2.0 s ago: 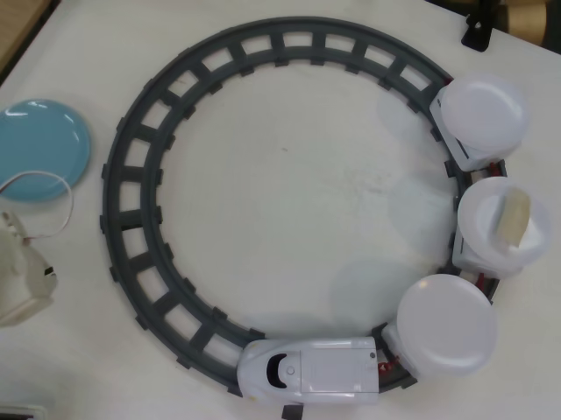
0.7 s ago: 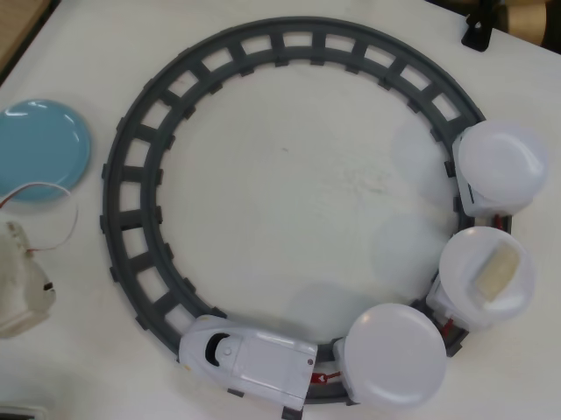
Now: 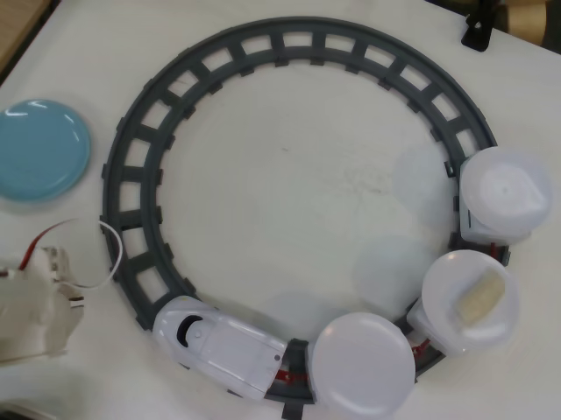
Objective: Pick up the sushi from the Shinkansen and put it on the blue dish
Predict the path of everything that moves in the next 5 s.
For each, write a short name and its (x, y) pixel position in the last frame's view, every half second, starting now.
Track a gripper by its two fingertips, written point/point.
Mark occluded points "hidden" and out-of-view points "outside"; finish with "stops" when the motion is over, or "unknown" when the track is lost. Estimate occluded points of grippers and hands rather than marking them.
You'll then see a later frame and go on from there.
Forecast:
pale yellow sushi piece: (480, 298) (465, 318) (447, 334) (426, 346) (405, 357) (382, 366) (358, 371) (332, 373) (304, 372) (279, 367) (258, 362)
white toy Shinkansen engine: (220, 347) (201, 335) (185, 320) (170, 302) (156, 285) (144, 266) (136, 246) (131, 226) (127, 207) (124, 185) (124, 164)
train car with white plate: (362, 366) (337, 369) (312, 369) (288, 366) (265, 361) (242, 355) (219, 344) (199, 332) (182, 317) (165, 300) (150, 281)
train car with white plate: (467, 301) (452, 318) (435, 332) (415, 343) (394, 353) (373, 361) (349, 366) (325, 369) (302, 369) (277, 365) (254, 360)
train car with white plate: (505, 194) (505, 215) (501, 236) (493, 256) (484, 275) (473, 293) (460, 310) (444, 325) (427, 338) (406, 349) (384, 359)
white robot gripper: (75, 312)/(75, 300) (89, 323)/(86, 283) (88, 331)/(84, 288) (141, 349)/(138, 305) (207, 370)/(208, 326) (267, 385)/(268, 341) (315, 393)/(314, 349) (324, 393)/(321, 348) (305, 389)/(302, 344) (278, 382)/(281, 348) (257, 375)/(262, 349)

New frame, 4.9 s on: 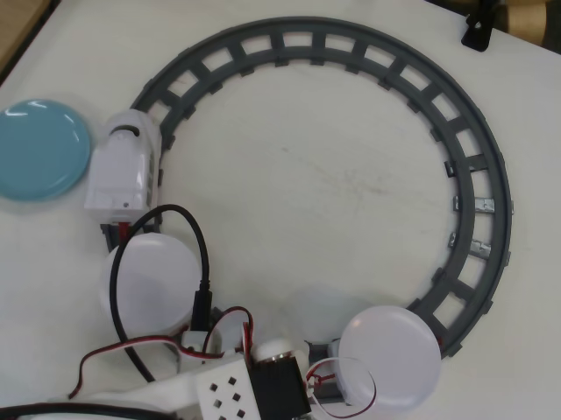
pale yellow sushi piece: (261, 363) (239, 345) (214, 312) (132, 257) hidden hidden (0, 150) (19, 147) (30, 151) (33, 154) (33, 155)
white toy Shinkansen engine: (124, 167) (128, 151) (132, 138) (138, 124) (148, 109) (159, 94) (172, 79) (187, 66) (203, 56) (220, 47) (239, 38)
train car with white plate: (152, 283) (142, 268) (135, 252) (128, 236) (123, 215) (119, 194) (119, 172) (123, 151) (128, 133) (136, 116) (148, 100)
train car with white plate: (257, 360) (237, 353) (221, 345) (202, 335) (183, 320) (166, 304) (151, 284) (138, 264) (129, 244) (123, 224) (120, 203)
train car with white plate: (387, 358) (367, 364) (350, 367) (329, 369) (304, 369) (279, 366) (254, 360) (231, 350) (209, 339) (190, 326) (172, 309)
white robot gripper: (259, 376)/(265, 350) (239, 357)/(239, 332) (219, 325)/(211, 300) (138, 270)/(127, 245) outside outside (0, 164)/(0, 139) (22, 159)/(14, 136) (32, 163)/(23, 140) (33, 166)/(20, 133) (16, 173)/(7, 136)

